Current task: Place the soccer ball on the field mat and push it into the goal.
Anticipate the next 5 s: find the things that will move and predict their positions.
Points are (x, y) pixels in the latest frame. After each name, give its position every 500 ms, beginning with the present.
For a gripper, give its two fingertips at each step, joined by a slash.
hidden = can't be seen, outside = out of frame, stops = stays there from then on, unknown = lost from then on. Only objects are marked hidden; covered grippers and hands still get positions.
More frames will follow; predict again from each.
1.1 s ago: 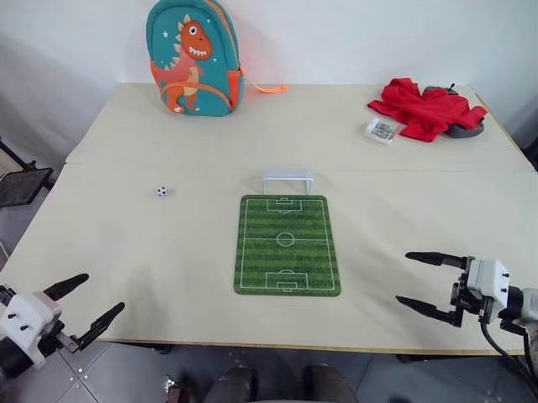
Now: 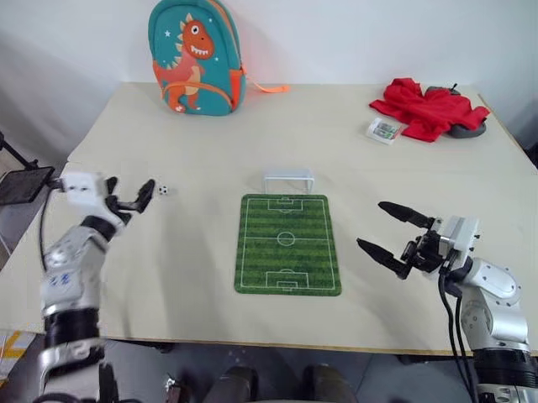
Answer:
mini soccer ball: (163, 191) hidden hidden (200, 204) (268, 282) (275, 279) (275, 277) (274, 278) (277, 278) (279, 278) (278, 205)
left gripper: (115, 177)/(153, 180) (141, 183)/(179, 183) (160, 184)/(180, 185) (212, 190)/(221, 199) (284, 277)/(285, 293) (292, 272)/(294, 289) (290, 263)/(292, 288) (257, 256)/(260, 278) (273, 287)/(275, 297) (281, 285)/(283, 291) (255, 227)/(258, 233)
right gripper: (378, 204)/(356, 239) (371, 206)/(349, 239) (377, 206)/(352, 239) (388, 214)/(367, 251) (394, 270)/(395, 322) (385, 270)/(384, 321) (379, 265)/(377, 315) (381, 254)/(375, 303) (379, 260)/(376, 310) (378, 263)/(374, 312) (383, 234)/(365, 273)

